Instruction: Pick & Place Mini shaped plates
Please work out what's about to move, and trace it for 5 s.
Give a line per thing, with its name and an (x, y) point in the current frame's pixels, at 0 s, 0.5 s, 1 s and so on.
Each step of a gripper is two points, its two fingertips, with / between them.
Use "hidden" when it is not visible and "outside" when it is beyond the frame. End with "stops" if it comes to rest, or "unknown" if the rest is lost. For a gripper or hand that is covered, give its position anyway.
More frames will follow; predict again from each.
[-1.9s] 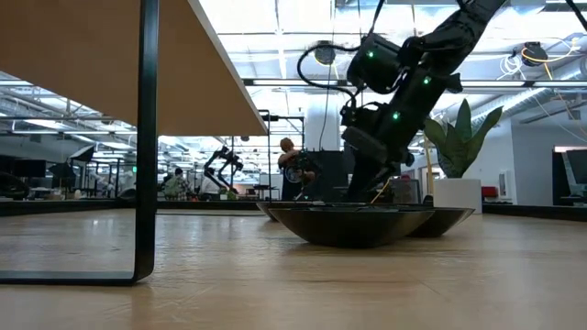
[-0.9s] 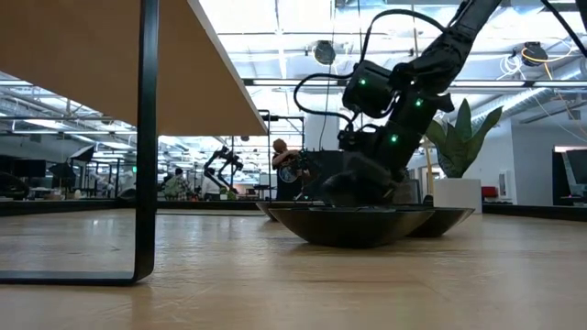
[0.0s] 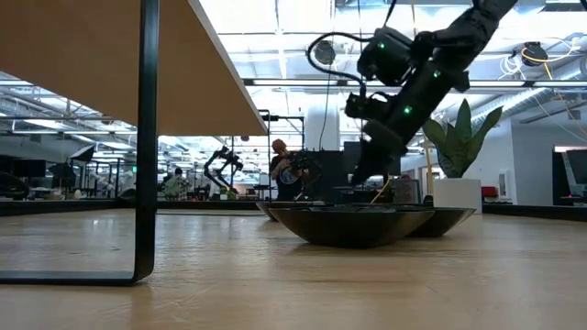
black leaf-shaped mini plate: (339, 215) (339, 215) (339, 215) (339, 215) (341, 215) (343, 214) (335, 151) (325, 73) (322, 35) (323, 24) (325, 12)
black pointed mini plate: (290, 212) (289, 212) (289, 212) (288, 212) (287, 212) (285, 212) (277, 211) (266, 211) stops
black angular mini plate: (424, 221) (424, 221) (425, 221) (426, 221) (428, 221) (431, 222) stops
robot's left gripper: (206, 52)/(207, 39) (207, 51)/(208, 38) (207, 51)/(208, 38) (207, 51)/(208, 38) (207, 51)/(208, 38) (207, 51)/(208, 38) (208, 50)/(208, 38) (223, 45)/(224, 28) (294, 1)/outside (295, 32)/(307, 16) (303, 25)/(313, 6)
robot's right gripper: (355, 178)/(358, 177) (351, 199)/(355, 198) (354, 197)/(354, 197) (361, 193)/(366, 193) (371, 203)/(375, 203) (366, 198)/(366, 198) (341, 135)/(341, 135) (340, 62)/(340, 62) outside outside outside

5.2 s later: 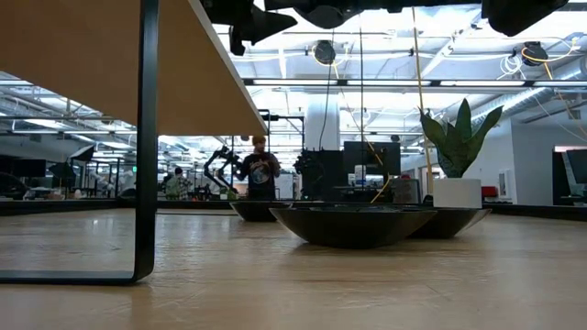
black leaf-shaped mini plate: (326, 7) (309, 5) (293, 3) (277, 1) hidden hidden hidden hidden hidden hidden hidden
black pointed mini plate: (261, 211) (261, 211) (261, 211) (261, 211) (261, 211) (261, 211) (261, 211) (261, 211) (262, 211) (264, 210) (274, 191)
robot's left gripper: (302, 24)/(312, 5) (302, 24)/(306, 17) (302, 15)/(303, 15) outside outside (138, 34)/(138, 34) (177, 30)/(173, 16) outside outside outside outside
robot's right gripper: outside outside outside (353, 19)/(365, 18) (356, 40)/(370, 37) (353, 40)/(366, 38) (353, 48)/(365, 47) (315, 126)/(324, 135) (286, 191)/(299, 196) (290, 199)/(297, 202) (296, 196)/(296, 196)

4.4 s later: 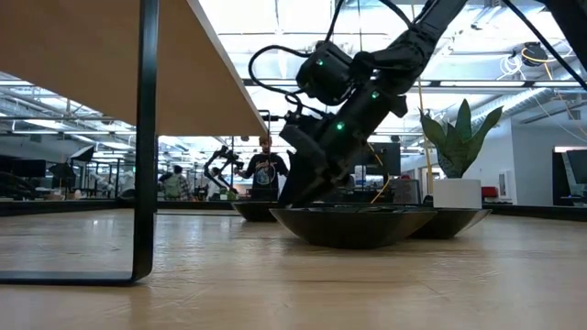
black pointed mini plate: (263, 211) (268, 204) (298, 137) (303, 47) (322, 6) (337, 1) (336, 1) (331, 2) (329, 2) (330, 4) hidden
robot's left gripper: outside outside outside outside outside (299, 6)/outside (294, 14)/outside (302, 2)/outside (312, 16)/outside (310, 4)/(310, 3) outside
robot's right gripper: (288, 197)/(298, 201) (297, 202)/(297, 202) (309, 134)/(309, 134) (327, 32)/(327, 32) outside outside outside outside outside outside (351, 46)/(366, 39)

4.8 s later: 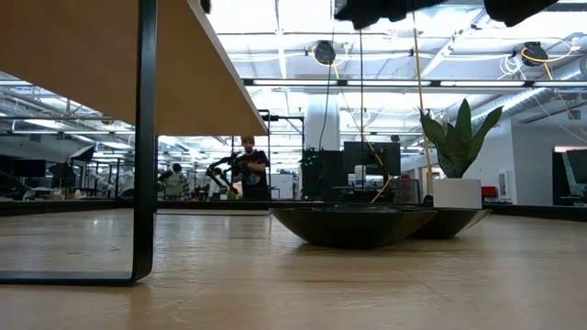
black curved mini plate: (358, 220) (358, 220) (358, 220) (358, 220) (358, 220) (360, 216) (366, 207) (373, 198) (370, 203) (361, 218) (353, 153)
black angular mini plate: (436, 222) (436, 222) (436, 222) (436, 222) (436, 222) (436, 222) (436, 222) (436, 222) (442, 223) (451, 224) (451, 224)
robot's left gripper: outside outside outside (134, 4)/(134, 2) (141, 11)/outside outside outside (178, 15)/(172, 1) stops
robot's right gripper: (341, 15)/(350, 13) (354, 58)/(371, 51) (354, 54)/(371, 48) (355, 54)/(370, 48) (354, 54)/(370, 48) (351, 47)/(366, 42) (359, 124)/(360, 126) (376, 196)/(374, 191) (382, 208)/(380, 203) (383, 204)/(382, 204) (363, 133)/(363, 133)

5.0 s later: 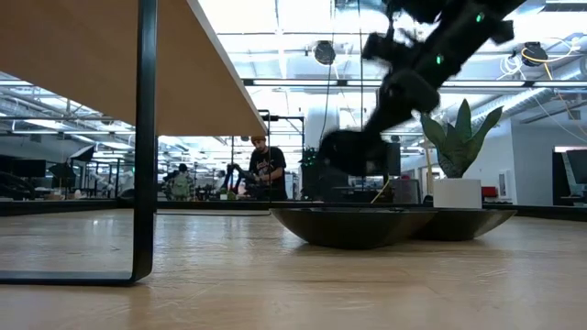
black curved mini plate: (353, 153) (347, 71) (342, 30) (340, 20) hidden hidden hidden hidden hidden hidden hidden
robot's left gripper: (178, 14)/outside outside (299, 10)/outside (308, 19)/(324, 3) (315, 10)/(317, 8) outside outside outside outside outside outside
robot's right gripper: (363, 133)/(363, 133) (370, 32)/(370, 32) (362, 15)/(362, 15) (362, 13)/(362, 13) (360, 12)/(360, 12) outside (356, 0)/(365, 1) stops

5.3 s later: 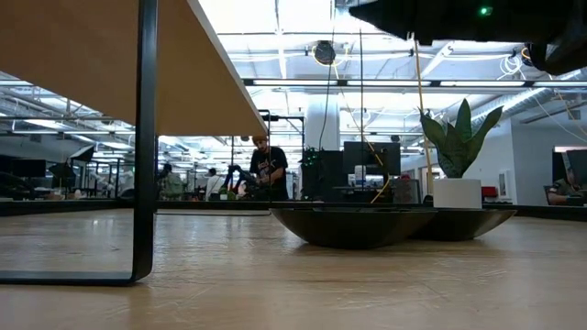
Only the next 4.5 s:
black angular mini plate: (451, 224) (451, 224) (451, 224) (451, 224) (453, 224) (425, 175) (346, 51) (305, 13) (304, 14) (285, 3)
black oval mini plate: (353, 227) (353, 227) (353, 227) (353, 227) (352, 227) (342, 228) (318, 229) stops
robot's left gripper: outside outside (175, 32)/(178, 25) (193, 32)/(195, 26) (193, 32)/(195, 27) (193, 32)/(195, 27) (204, 18)/(202, 7) (258, 12)/(262, 4) (288, 21)/(294, 14) (285, 19)/(286, 18)
robot's right gripper: (353, 10)/(360, 13) (344, 69)/(345, 73) (418, 162)/(409, 164) (426, 194)/(418, 200) (421, 196)/(420, 197) (402, 150)/(402, 150) (369, 31)/(369, 31) outside outside (328, 4)/(329, 4)

